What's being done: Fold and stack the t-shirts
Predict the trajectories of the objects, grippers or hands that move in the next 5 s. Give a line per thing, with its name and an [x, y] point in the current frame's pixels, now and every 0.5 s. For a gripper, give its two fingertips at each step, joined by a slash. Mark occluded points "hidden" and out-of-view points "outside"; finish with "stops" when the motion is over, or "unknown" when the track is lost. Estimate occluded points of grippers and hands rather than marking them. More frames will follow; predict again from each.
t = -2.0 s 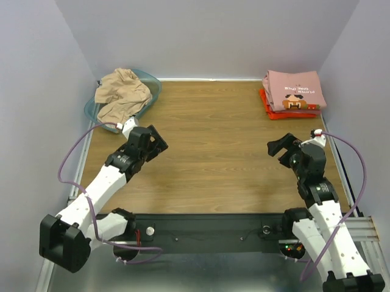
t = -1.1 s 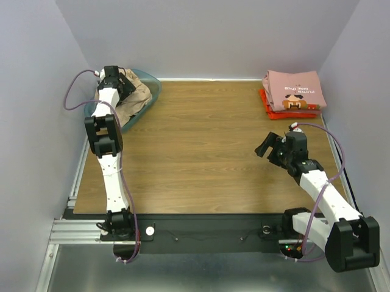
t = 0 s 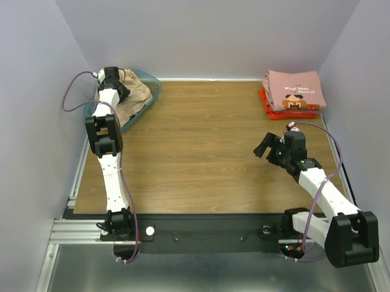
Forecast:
tan t-shirt: [122, 97] [122, 97] [122, 98] [122, 98] [122, 98] [122, 98] [122, 98] [123, 97] [121, 74] [209, 124] [223, 134]
robot's left gripper: [122, 99]/[126, 94] [117, 102]/[123, 97] [123, 99]/[123, 99] [109, 54]/[110, 54] [122, 84]/[138, 74] [127, 101]/[141, 92] [133, 99]/[135, 98] [129, 85]/[129, 85] [107, 11]/[107, 10] [190, 29]/[190, 29] [165, 106]/[181, 100]
robot's right gripper: [253, 151]/[269, 158] [253, 152]/[269, 159] [253, 152]/[269, 159] [252, 152]/[269, 159] [252, 152]/[268, 160] [252, 154]/[268, 161] [252, 154]/[268, 161] [251, 154]/[268, 162] [251, 152]/[267, 159] [259, 142]/[275, 149] [274, 141]/[292, 152]

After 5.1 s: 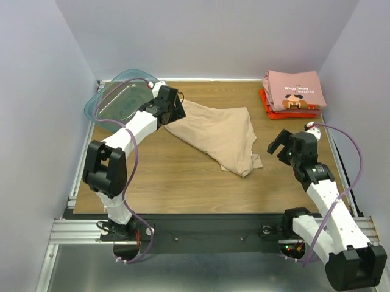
tan t-shirt: [218, 131] [218, 131] [218, 131] [218, 132] [220, 144] [231, 145] [234, 143] [234, 142] [237, 141] [241, 139] [222, 142]
robot's left gripper: [165, 120]/[182, 114] [175, 147]/[191, 142] [201, 165]/[218, 164] [186, 164]/[203, 160] [176, 163]/[193, 157] [182, 166]/[200, 160] [222, 177]/[241, 177] [231, 178]/[249, 177] [236, 176]/[236, 176] [189, 133]/[189, 133] [125, 109]/[125, 109]
robot's right gripper: [270, 145]/[288, 155] [258, 157]/[274, 166] [256, 163]/[266, 169] [251, 169]/[251, 169] [251, 129]/[251, 129] [247, 89]/[247, 89] [270, 102]/[270, 102] [277, 107]/[277, 107] [279, 109]/[279, 109] [301, 93]/[301, 93] [344, 74]/[344, 74]

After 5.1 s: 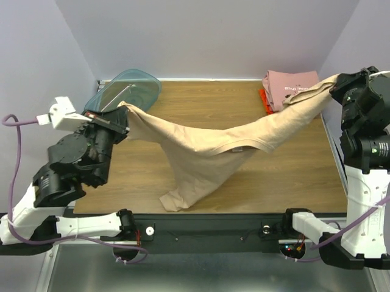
tan t-shirt: [219, 143] [215, 124] [218, 108] [217, 119] [213, 141] [213, 141] [214, 141] [209, 139] [203, 137] stops
robot's left gripper: [128, 107]/[128, 107] [153, 64]/[153, 64] [116, 26]/[116, 26] [142, 164]/[143, 163] [138, 156]/[152, 143] [180, 155]/[197, 148] [183, 165]/[200, 159] [178, 169]/[195, 163] [174, 168]/[192, 161] [174, 168]/[192, 162] [177, 167]/[195, 161]
robot's right gripper: [343, 74]/[343, 74] [304, 64]/[304, 64] [330, 25]/[330, 25] [304, 121]/[305, 121] [288, 121]/[309, 131] [260, 159]/[279, 167] [271, 167]/[283, 176] [260, 152]/[260, 152] [213, 125]/[222, 125] [228, 137]/[247, 139] [248, 143]/[258, 148]

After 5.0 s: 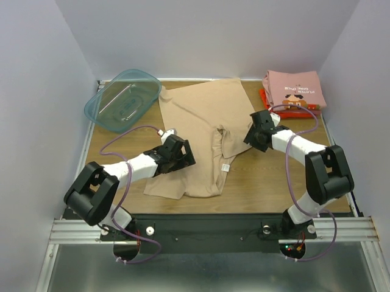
tan t-shirt: [202, 136] [206, 136] [209, 135] [214, 139] [219, 145] [224, 150] [223, 151] [222, 150] [219, 150] [209, 150] [212, 152]
robot's left gripper: [177, 167]/[195, 161] [207, 167]/[227, 167] [222, 183]/[239, 188] [224, 184]/[224, 184] [234, 204]/[234, 204] [239, 205]/[252, 215] [229, 177]/[250, 185] [185, 135]/[205, 134] [174, 147]/[193, 145] [200, 188]/[219, 187] [198, 173]/[219, 170]
robot's right gripper: [248, 142]/[258, 147] [253, 143]/[253, 143] [270, 125]/[270, 125] [275, 126]/[275, 126] [290, 116]/[290, 116] [287, 124]/[287, 124] [273, 125]/[293, 132] [262, 141]/[279, 149] [243, 134]/[261, 137] [215, 122]/[232, 119] [215, 119]/[234, 116]

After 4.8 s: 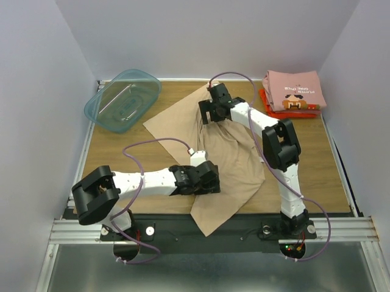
tan t-shirt: [211, 153] [213, 151] [213, 151] [213, 148] [213, 145] [213, 142] [213, 138] stops
robot's left gripper: [199, 189]/[219, 188] [175, 149]/[194, 143] [169, 133]/[186, 128] [179, 156]/[197, 151] [192, 177]/[211, 172] [174, 181]/[192, 173] [160, 157]/[177, 147] [153, 167]/[171, 157] [147, 184]/[162, 173] [158, 176]/[158, 176] [158, 173]/[158, 173]
robot's right gripper: [206, 121]/[224, 116] [227, 141]/[246, 142] [227, 169]/[245, 171] [228, 152]/[247, 156] [233, 123]/[251, 125] [249, 133]/[269, 139] [256, 157]/[274, 167] [268, 151]/[284, 164] [272, 154]/[288, 168] [287, 157]/[301, 174] [283, 169]/[294, 182]

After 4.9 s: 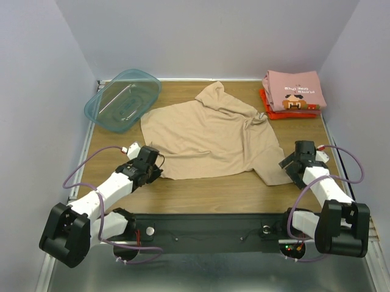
tan t-shirt: [213, 138] [213, 138] [211, 132] [210, 121] [219, 143] [230, 173] [219, 177] [214, 175] [213, 182] [213, 187] [212, 188]
robot's left gripper: [158, 173]/[158, 173] [158, 171]/[158, 171] [155, 151]/[155, 151] [110, 101]/[110, 101] [69, 107]/[69, 107] [133, 102]/[133, 102] [147, 124]/[147, 124] [153, 119]/[153, 119] [145, 133]/[145, 133] [139, 148]/[139, 148] [130, 168]/[144, 154]
robot's right gripper: [283, 168]/[296, 182] [288, 173]/[288, 173] [290, 137]/[290, 137] [360, 76]/[360, 76] outside [343, 63]/[343, 63] [276, 103]/[276, 103] [271, 104]/[271, 104] [279, 137]/[279, 137] [284, 156]/[284, 156] [275, 175]/[283, 184]

